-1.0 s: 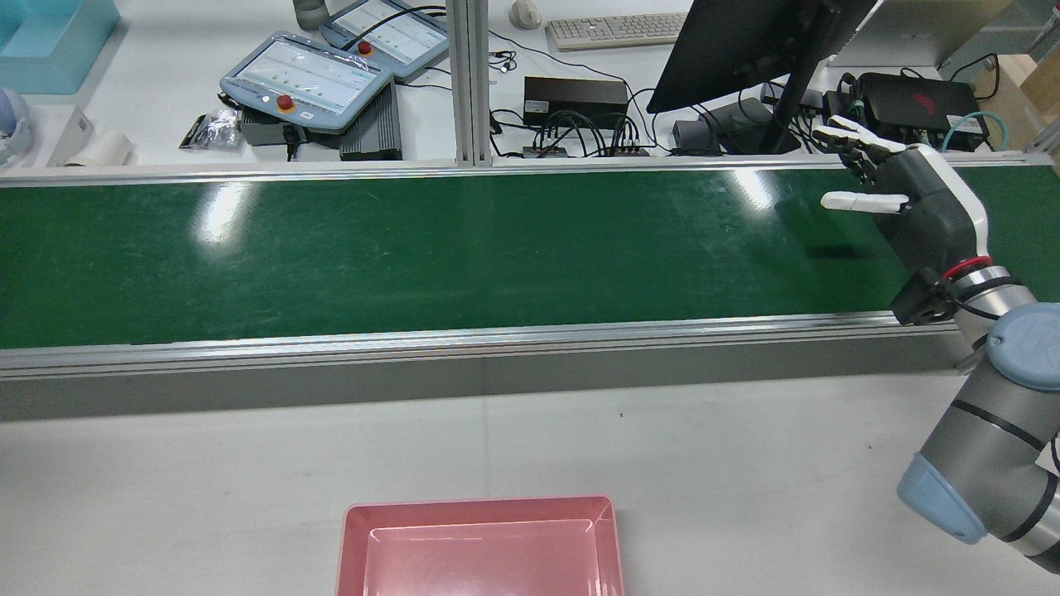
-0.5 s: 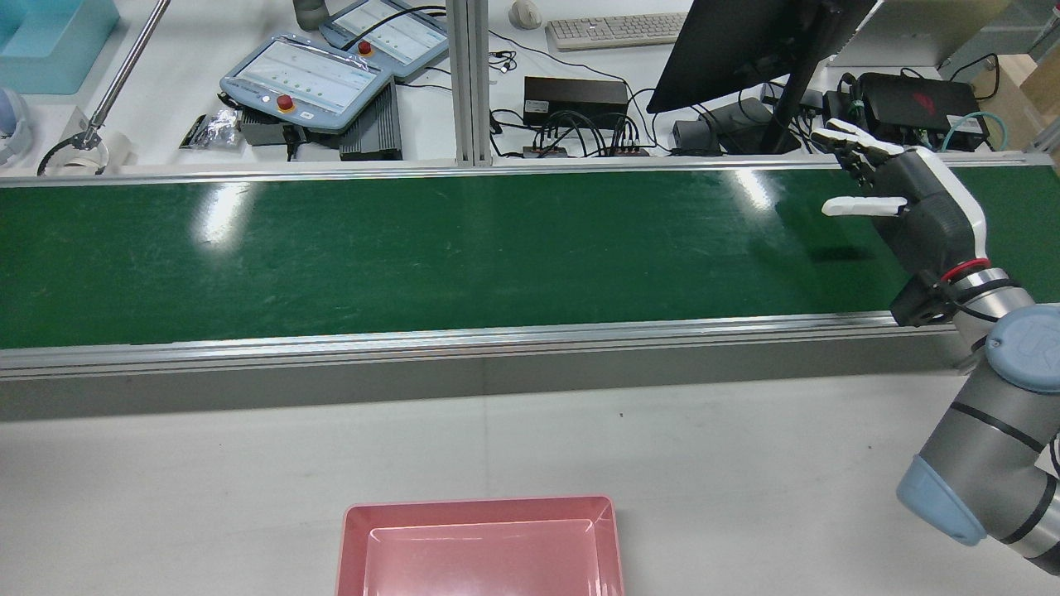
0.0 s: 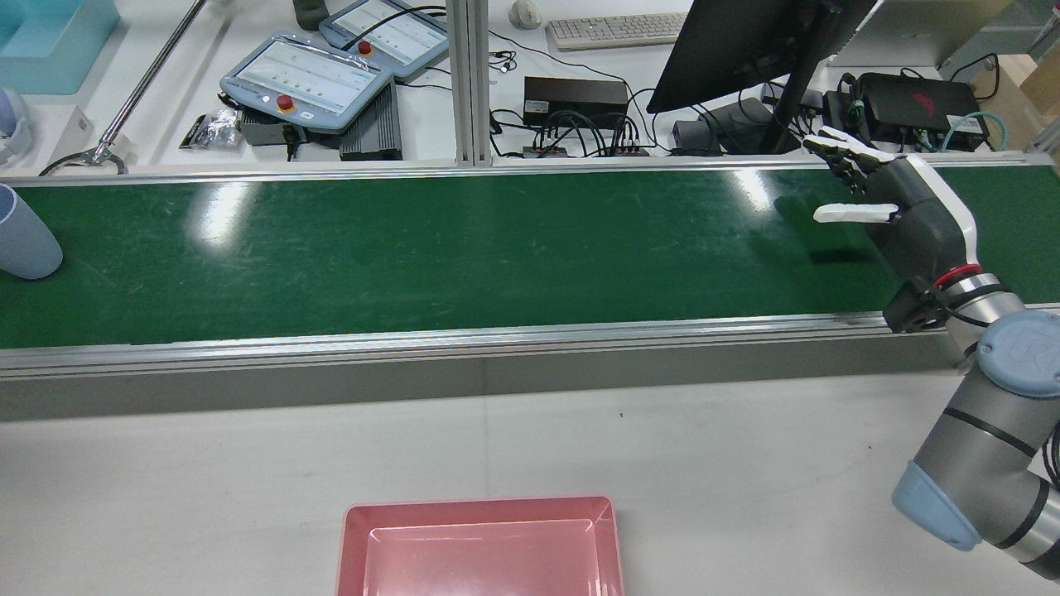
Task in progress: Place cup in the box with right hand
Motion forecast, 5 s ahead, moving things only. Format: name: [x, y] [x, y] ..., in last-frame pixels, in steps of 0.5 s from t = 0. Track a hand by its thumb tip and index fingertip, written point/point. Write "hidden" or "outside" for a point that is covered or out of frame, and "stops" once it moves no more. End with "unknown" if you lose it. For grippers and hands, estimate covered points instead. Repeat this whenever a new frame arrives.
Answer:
light blue plastic cup: [13, 232] [86, 228] [175, 225] [265, 221] [354, 219] [436, 217] [518, 214] [598, 212] [676, 210] [739, 207] [788, 205]
five-fingered robot hand: [817, 215]/[807, 141] [806, 224]/[796, 151] [803, 224]/[790, 150] [800, 225]/[784, 149] [793, 229]/[777, 151] [786, 232]/[772, 158] [780, 234]/[767, 164] [777, 238]/[764, 168] [779, 245]/[761, 173] [784, 240]/[767, 175] [791, 223]/[779, 174]

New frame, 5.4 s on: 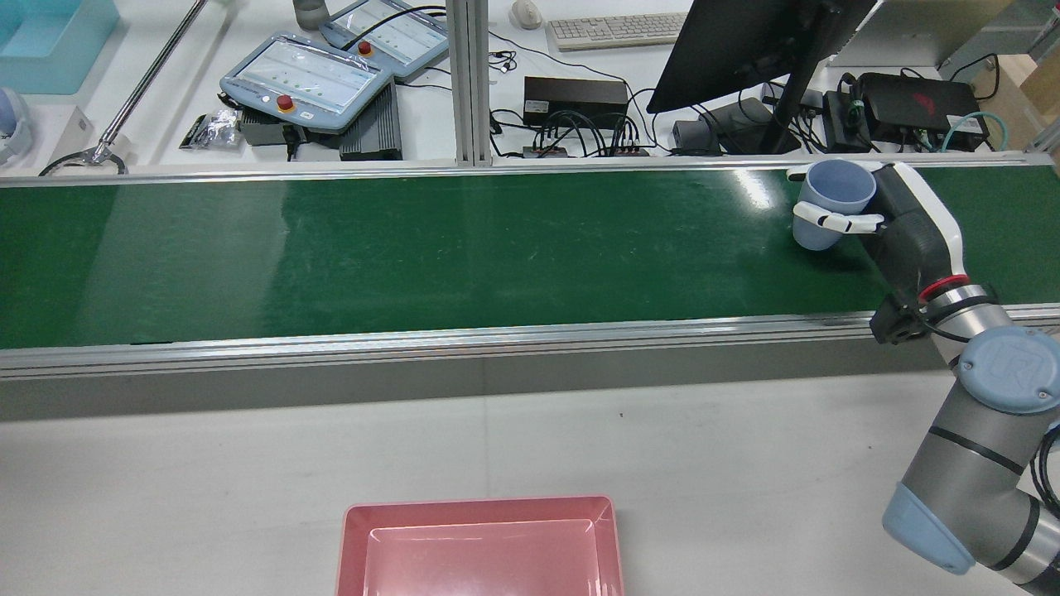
light blue plastic cup: [831, 204] [736, 286] [640, 369] [548, 456] [517, 521] [495, 555] [471, 571] [447, 579] [417, 589] [393, 594] [388, 594]
five-fingered robot hand: [797, 209]/[790, 174] [701, 307]/[688, 259] [606, 405]/[586, 345] [515, 506]/[488, 434] [485, 572]/[453, 481] [510, 590]/[444, 471] [595, 477]/[536, 357] [745, 312]/[708, 215] [918, 223]/[879, 141] outside outside

